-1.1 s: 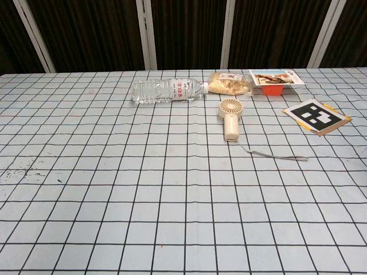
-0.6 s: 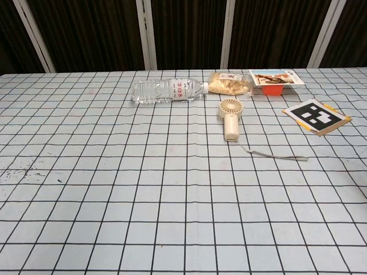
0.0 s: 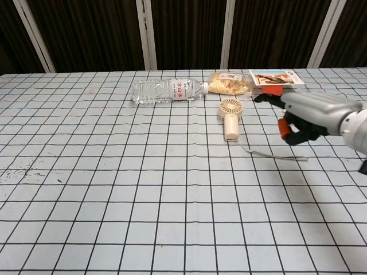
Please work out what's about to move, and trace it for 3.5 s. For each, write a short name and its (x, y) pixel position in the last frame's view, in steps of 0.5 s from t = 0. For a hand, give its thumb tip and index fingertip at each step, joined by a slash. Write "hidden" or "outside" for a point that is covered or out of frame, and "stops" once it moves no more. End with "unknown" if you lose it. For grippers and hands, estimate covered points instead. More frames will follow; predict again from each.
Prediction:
right robot hand: (282, 121)/(255, 100) (258, 131)/(238, 113) (251, 130)/(234, 113) (252, 129)/(234, 113) (251, 134)/(234, 115) (254, 135)/(235, 117) (263, 111)/(242, 93) (275, 76)/(251, 56)

